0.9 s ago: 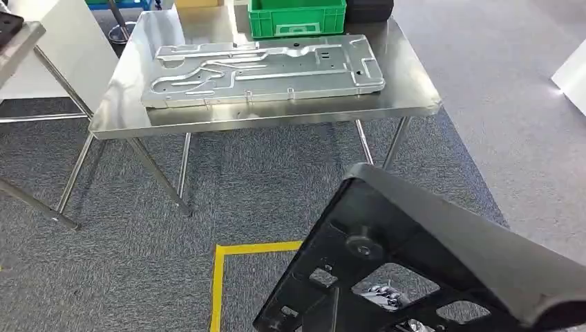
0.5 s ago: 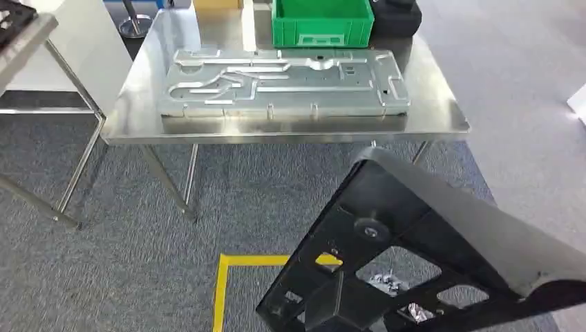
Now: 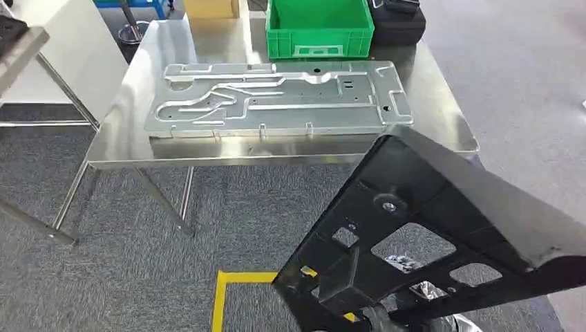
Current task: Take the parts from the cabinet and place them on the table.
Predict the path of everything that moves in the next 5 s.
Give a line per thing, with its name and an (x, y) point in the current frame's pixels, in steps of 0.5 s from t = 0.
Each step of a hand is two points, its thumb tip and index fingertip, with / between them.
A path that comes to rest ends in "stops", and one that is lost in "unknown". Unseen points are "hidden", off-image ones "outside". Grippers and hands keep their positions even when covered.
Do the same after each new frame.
black plastic panel: (418, 244) (415, 234) (435, 224) (526, 103) hidden (396, 123) (394, 152) (390, 153) (385, 154) (385, 149) (373, 128)
five-fingered robot hand: (367, 311)/(386, 261) (364, 300)/(386, 250) (379, 286)/(407, 241) (517, 151)/(542, 115) (490, 48)/(510, 44) (397, 135)/(399, 120) (379, 167)/(373, 145) outside outside outside outside

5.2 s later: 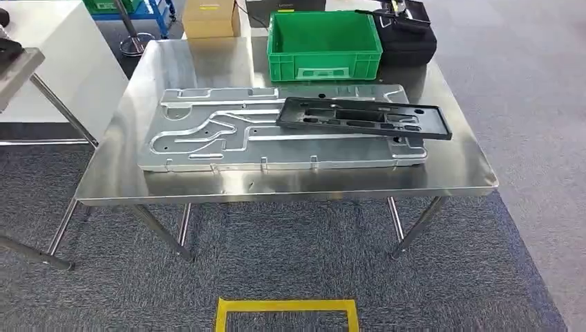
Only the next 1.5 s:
black plastic panel: (363, 117) (363, 96) (355, 76) (351, 58)

